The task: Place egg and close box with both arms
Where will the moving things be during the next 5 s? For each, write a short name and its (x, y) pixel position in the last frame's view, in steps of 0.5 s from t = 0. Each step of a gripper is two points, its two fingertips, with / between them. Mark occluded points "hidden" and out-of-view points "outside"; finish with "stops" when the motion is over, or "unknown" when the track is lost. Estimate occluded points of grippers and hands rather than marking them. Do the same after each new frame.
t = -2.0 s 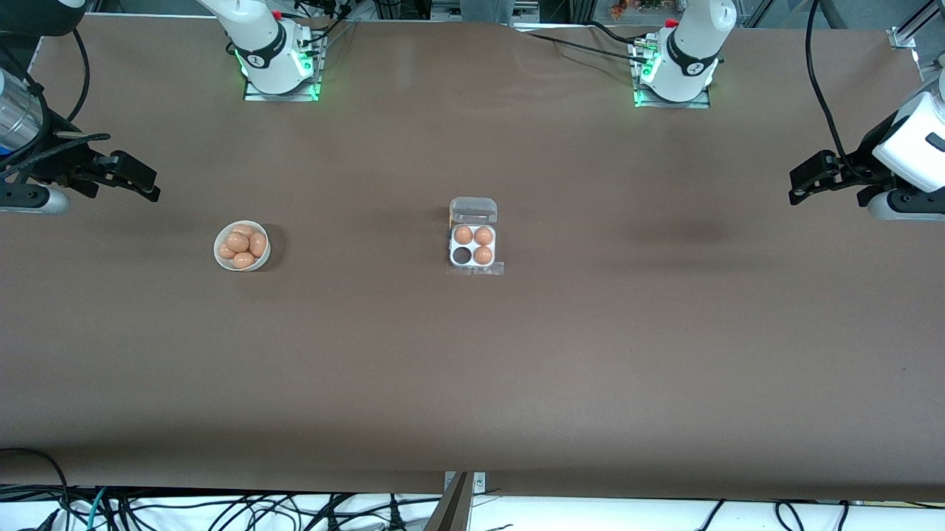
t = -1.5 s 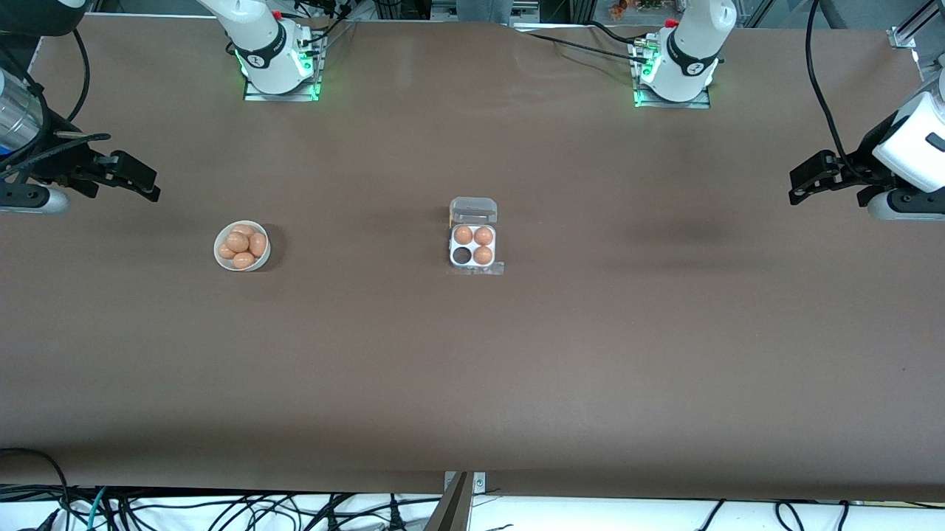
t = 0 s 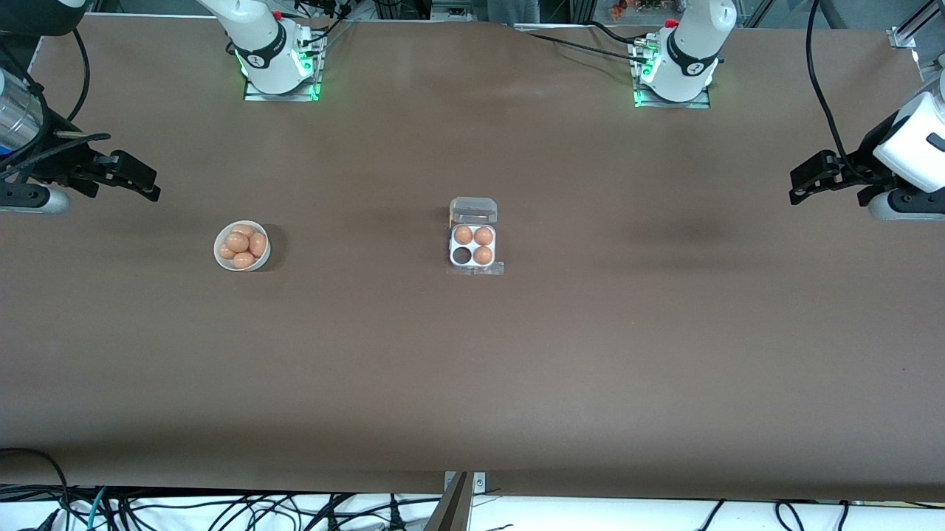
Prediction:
robot's right gripper: (99, 192)/(155, 196) (99, 192)/(155, 196) (99, 192)/(155, 196) (99, 192)/(155, 196) (99, 192)/(155, 196) (99, 191)/(155, 195) (114, 195)/(169, 197) (180, 235)/(225, 238) (208, 244)/(248, 246) (213, 240)/(252, 242) (216, 241)/(255, 242)

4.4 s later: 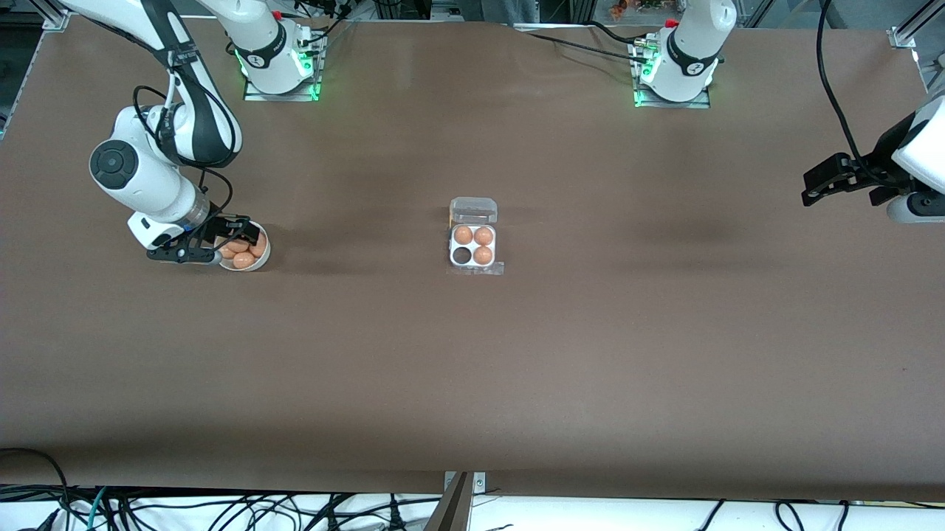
robot's right gripper: (213, 240)/(252, 242) (215, 241)/(254, 242) (220, 242)/(255, 243) (223, 243)/(253, 244) (225, 244)/(253, 245) (227, 246)/(250, 247) (229, 246)/(248, 247) (221, 248)/(241, 249) (225, 246)/(246, 247) (293, 238)/(314, 241) (385, 231)/(405, 238)

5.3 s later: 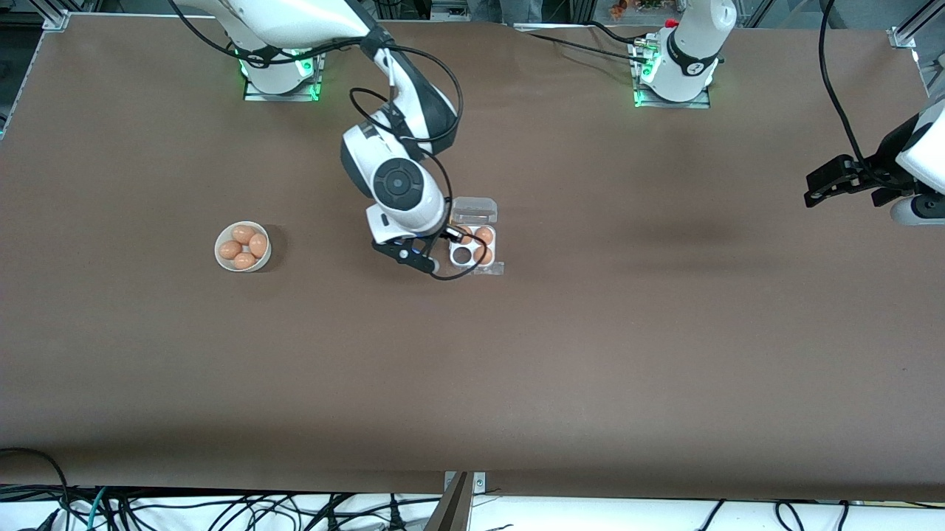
robot's left gripper: (810, 200)/(873, 199) (809, 201)/(872, 199) (808, 201)/(871, 199) (809, 201)/(872, 199) (809, 201)/(872, 199) (794, 202)/(856, 201) (687, 205)/(727, 207) (584, 187)/(588, 187) (535, 176)/(537, 176) (507, 163)/(507, 163) (486, 163)/(487, 163)
robot's right gripper: (426, 227)/(444, 236) (442, 242)/(460, 251) (451, 245)/(468, 253) (453, 249)/(470, 257) (454, 249)/(473, 259) (447, 246)/(482, 262) (412, 273)/(449, 287) (323, 284)/(365, 294) (243, 284)/(291, 286) (157, 254)/(208, 256) (86, 200)/(142, 203)

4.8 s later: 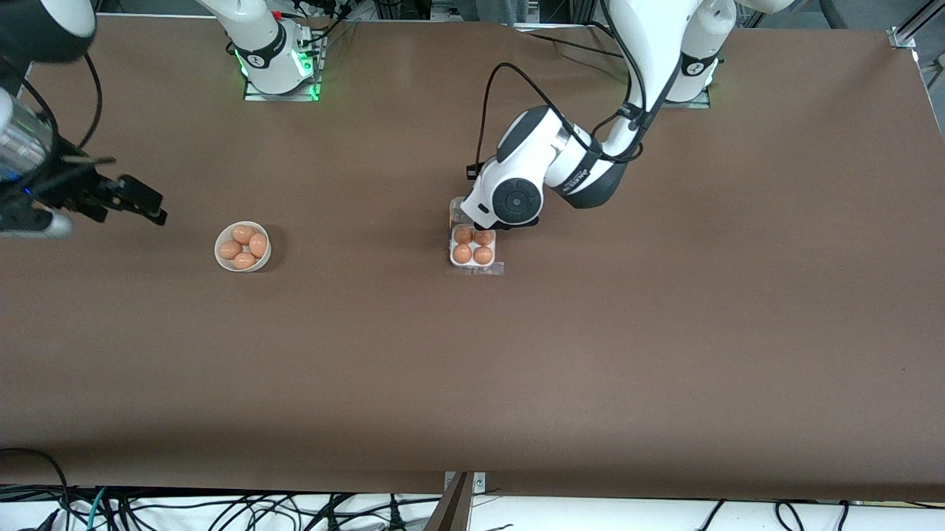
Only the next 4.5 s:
robot's left gripper: (495, 164)/(495, 164) (479, 170)/(479, 170) (477, 198)/(478, 198) (477, 218)/(477, 218) (560, 254)/(575, 249) (670, 292)/(718, 279) (707, 294)/(758, 280) (828, 267)/(890, 258) (823, 239)/(884, 234) (820, 204)/(881, 201)
robot's right gripper: (107, 217)/(162, 220) (94, 203)/(149, 204) (94, 213)/(150, 213) stops

